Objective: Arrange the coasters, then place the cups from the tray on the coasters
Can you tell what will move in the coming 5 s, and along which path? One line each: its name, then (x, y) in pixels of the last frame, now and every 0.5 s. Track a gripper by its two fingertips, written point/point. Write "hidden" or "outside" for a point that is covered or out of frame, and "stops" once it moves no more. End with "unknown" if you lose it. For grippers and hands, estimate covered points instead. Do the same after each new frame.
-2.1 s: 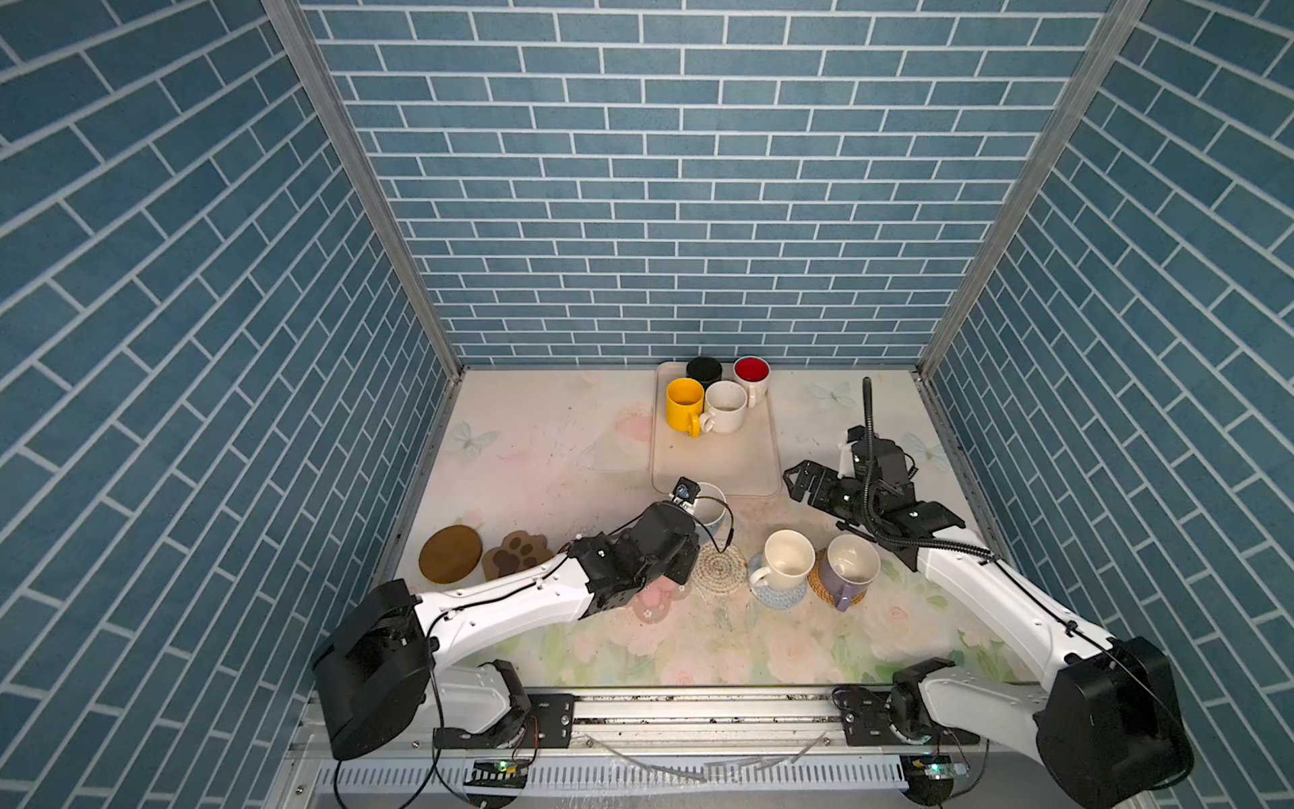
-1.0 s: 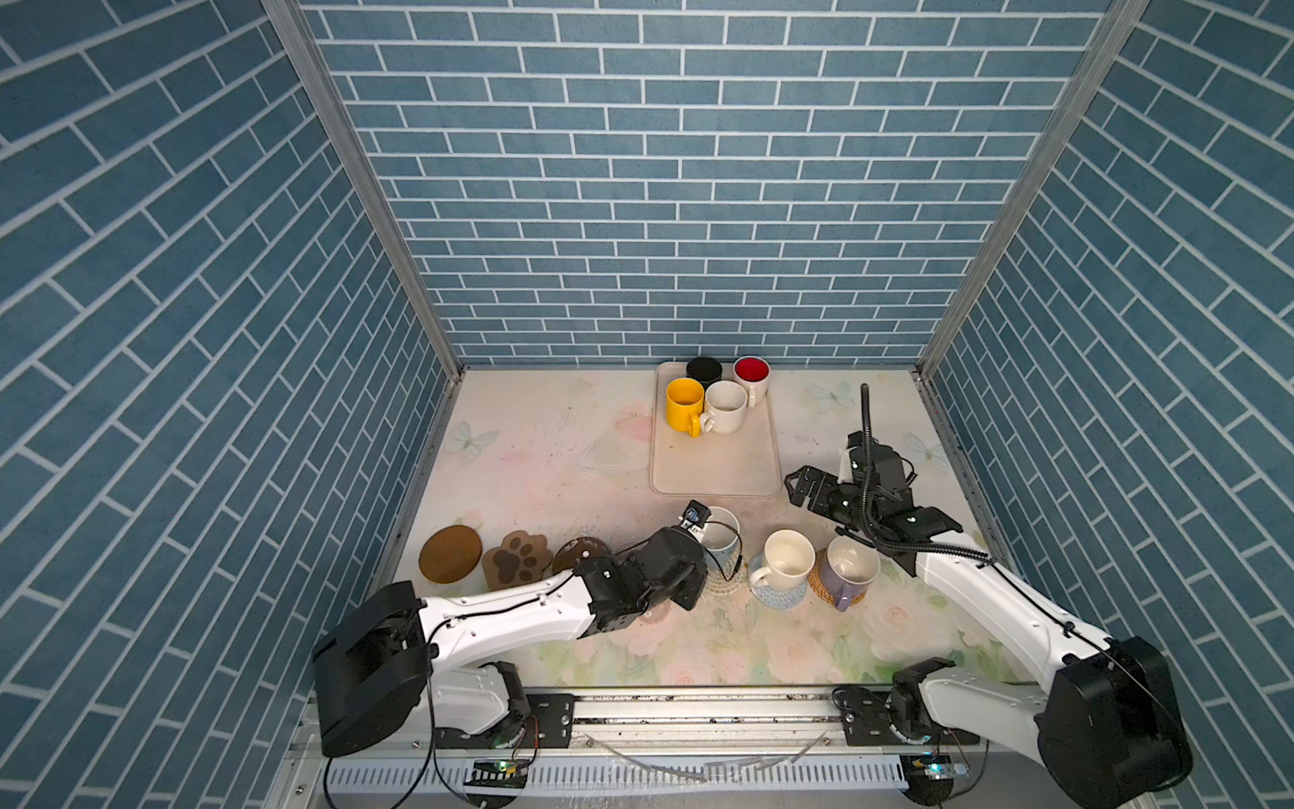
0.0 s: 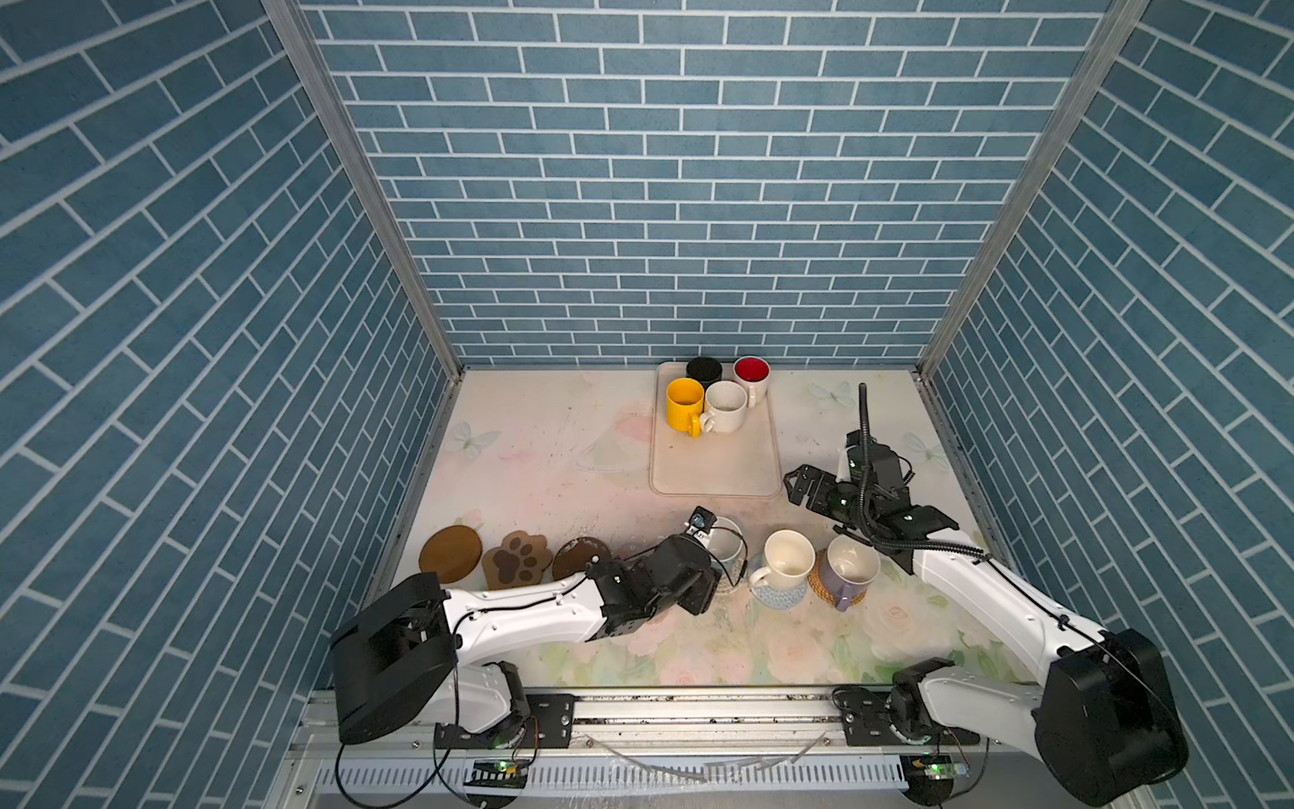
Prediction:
robot's left gripper: (693, 557)/(722, 575) (677, 525)/(723, 550) (652, 483)/(701, 501) (633, 465)/(660, 466) (652, 448)/(671, 447) (652, 444)/(666, 442) (654, 442)/(660, 442) (655, 442)/(657, 442) (655, 443)/(656, 443) (649, 456)/(650, 455) (643, 467)/(645, 467)
robot's right gripper: (786, 478)/(827, 494) (786, 480)/(828, 495) (782, 472)/(825, 484) (786, 452)/(812, 463) (780, 440)/(796, 447) (773, 439)/(786, 446) (770, 441)/(780, 446) (772, 444)/(774, 445) (770, 446)/(772, 447) (766, 458)/(768, 459) (765, 469)/(767, 470)

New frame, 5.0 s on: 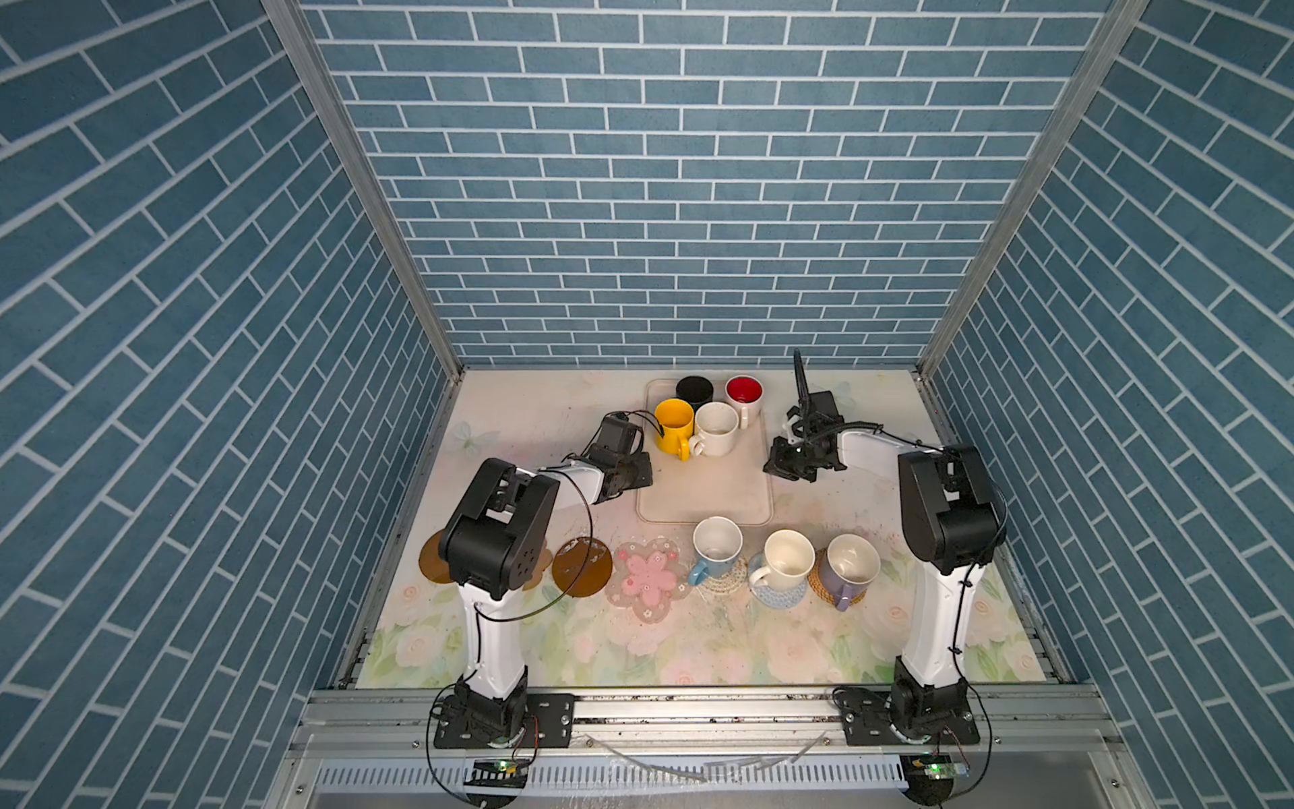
robot's left gripper: (643, 467)/(645, 467) (638, 470)/(646, 469) (613, 462)/(644, 457) (615, 442)/(661, 438) (628, 440)/(674, 437) (639, 433)/(682, 428) (649, 438)/(690, 433) (653, 439)/(689, 434) (659, 439)/(677, 436) stops
robot's right gripper: (765, 469)/(767, 470) (761, 468)/(772, 472) (768, 459)/(793, 469) (801, 459)/(846, 472) (829, 481)/(876, 499) (863, 482)/(909, 511) (859, 491)/(902, 522) (855, 488)/(897, 518) stops

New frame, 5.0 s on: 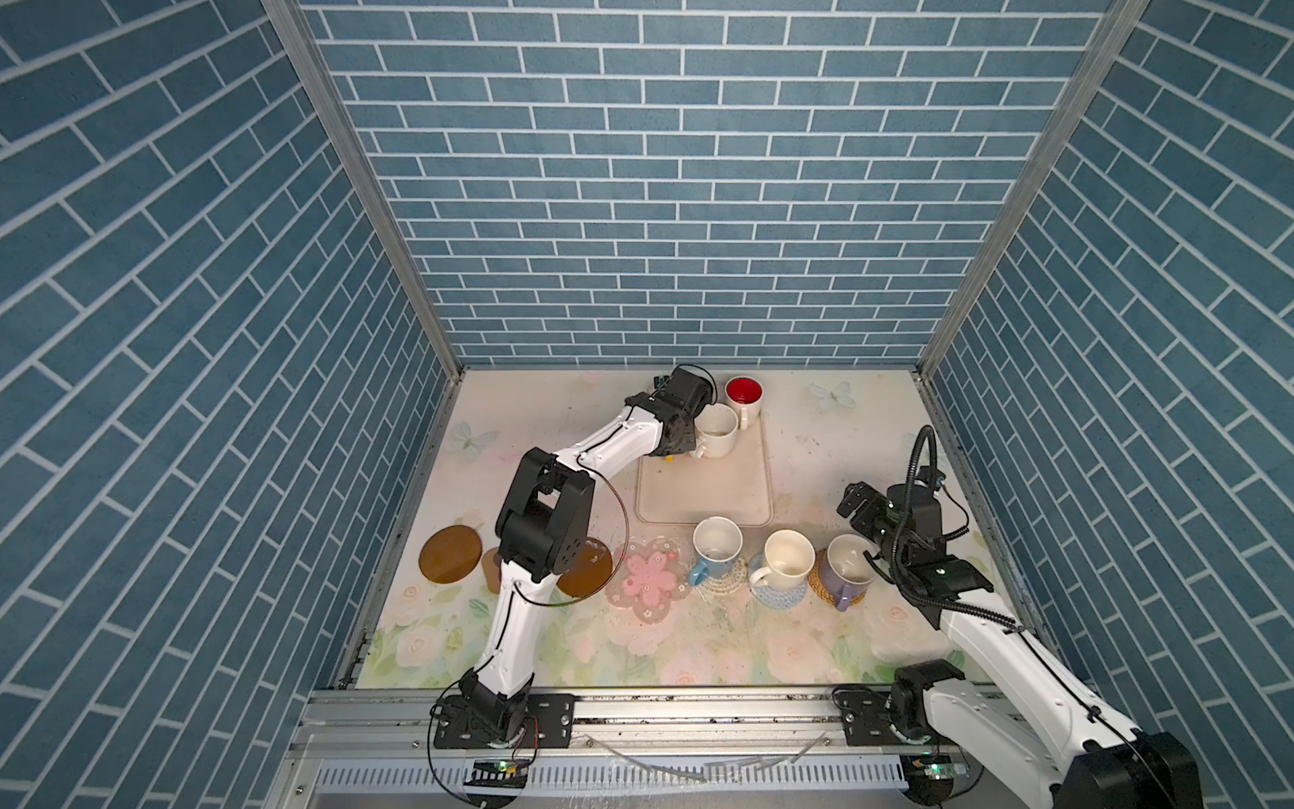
yellow mug: (671, 429) (670, 430) (659, 438) (646, 462) (643, 493) (646, 509) (646, 527) (645, 545) (649, 556) stops
robot's left gripper: (667, 439)/(674, 438) (664, 441)/(670, 441) (653, 449)/(660, 449) (639, 478)/(646, 478) (639, 511)/(646, 511) (634, 520)/(640, 523) (627, 554)/(633, 558) (629, 561)/(635, 565) (631, 568)/(636, 572) (628, 567)/(640, 576) (626, 568)/(646, 585)
robot's right gripper: (850, 487)/(892, 517) (839, 488)/(881, 514) (820, 495)/(861, 516) (812, 480)/(852, 499) (801, 461)/(841, 477) stops

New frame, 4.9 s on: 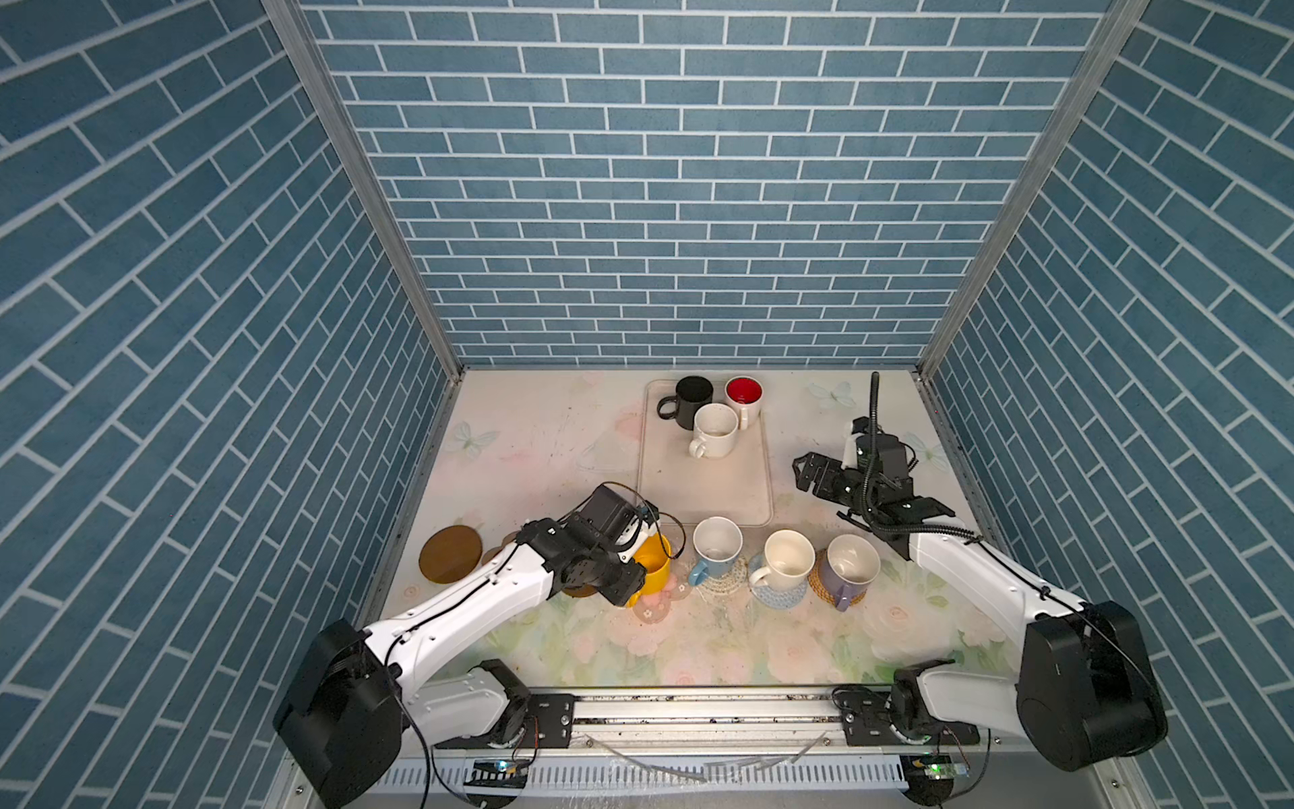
robot's left gripper: (626, 569)/(645, 585) (625, 565)/(650, 584) (611, 530)/(644, 549) (631, 486)/(664, 504) (662, 445)/(687, 457) (678, 432)/(700, 441) (687, 436)/(702, 442) (696, 437)/(702, 440) (696, 436)/(702, 439) (692, 442)/(699, 444) (675, 441)/(682, 444)

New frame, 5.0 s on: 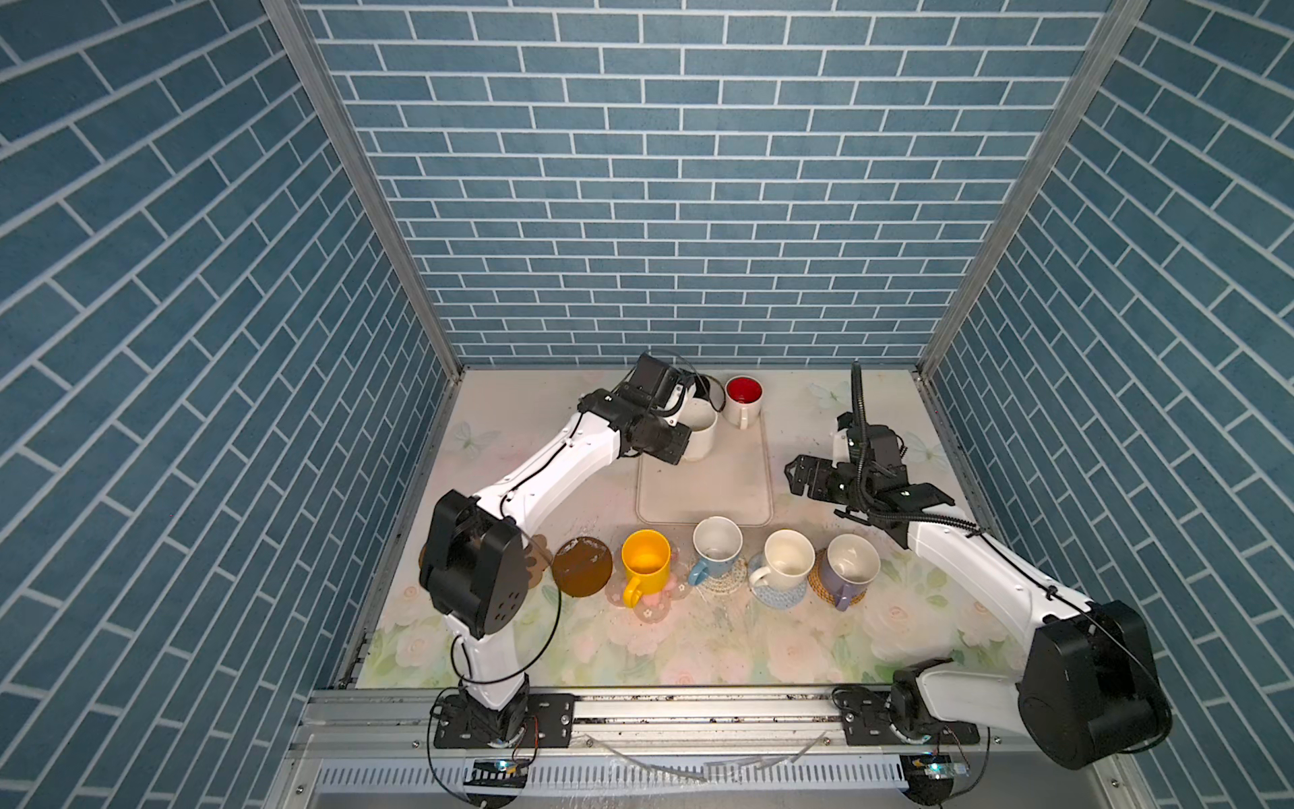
white mug: (692, 429) (631, 457) (585, 510) (578, 536) stops
robot's left gripper: (675, 441)/(682, 444) (618, 475)/(626, 477) (577, 531)/(585, 532) (571, 555)/(580, 556) (571, 563)/(579, 563) (570, 566)/(579, 566) (567, 562)/(580, 562) (562, 558)/(588, 557) (559, 528)/(592, 528) (598, 473)/(631, 478) (667, 418)/(695, 423)
robot's right gripper: (786, 469)/(829, 477) (769, 469)/(811, 473) (746, 468)/(788, 470) (737, 470)/(778, 471) (733, 471)/(774, 472) (730, 474)/(772, 473) (729, 476)/(771, 476) (729, 475)/(771, 475) (732, 474)/(775, 474) (766, 443)/(807, 451) (797, 450)/(837, 465)

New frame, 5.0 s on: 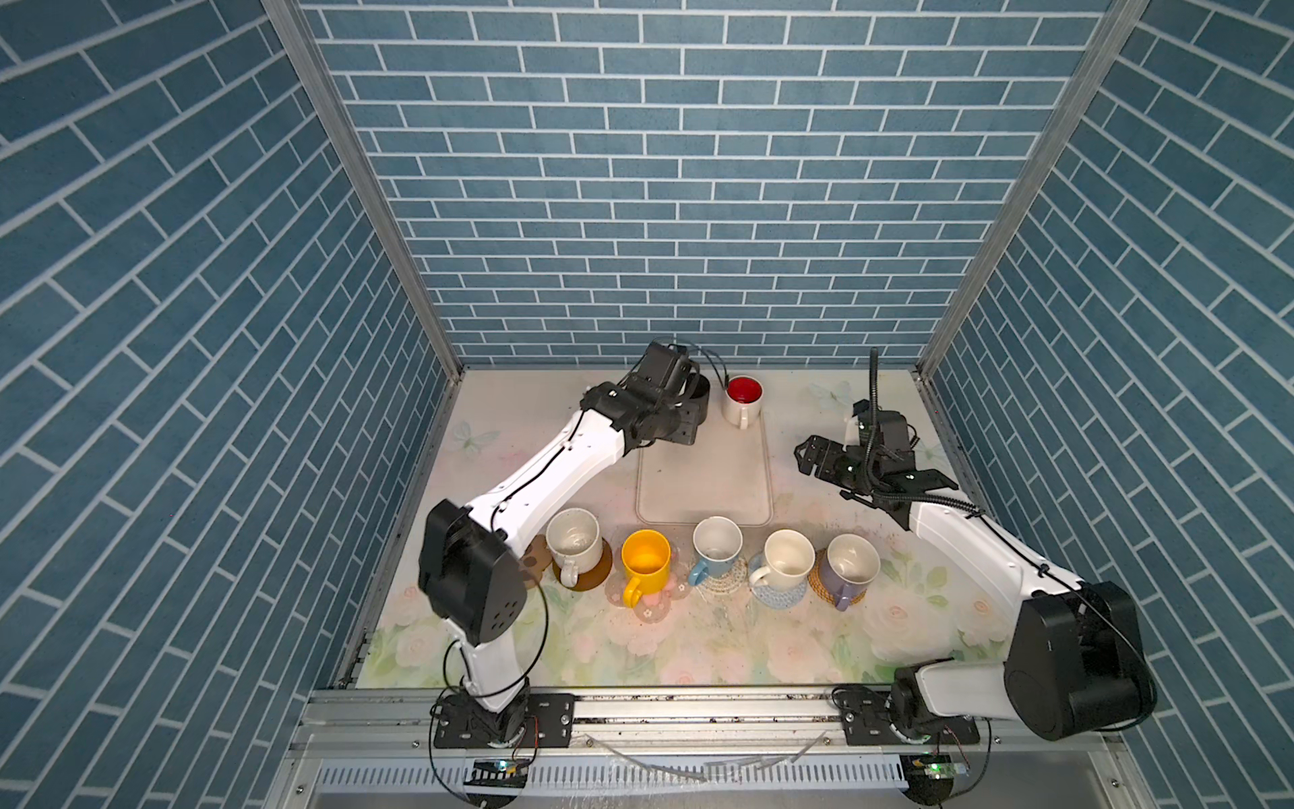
white mug with red interior: (742, 402) hidden (742, 402) (742, 402) (742, 402) (742, 402) (747, 406) (752, 402) (750, 389) (691, 391) (590, 409)
robot's left gripper: (667, 418)/(694, 423) (717, 397)/(742, 403) (731, 408)/(756, 415) (736, 412)/(760, 416) (741, 411)/(757, 413) (747, 412)/(753, 412) (747, 416)/(753, 417) (750, 420)/(756, 422) (741, 402)/(748, 404) (683, 408)/(691, 410) (588, 436)/(596, 435)
robot's right gripper: (797, 450)/(837, 465) (817, 456)/(855, 477) (819, 455)/(857, 477) (819, 458)/(856, 480) (818, 460)/(855, 482) (815, 460)/(852, 483) (810, 460)/(848, 483) (817, 459)/(856, 482) (811, 463)/(850, 487) (800, 452)/(837, 474) (786, 450)/(822, 471)

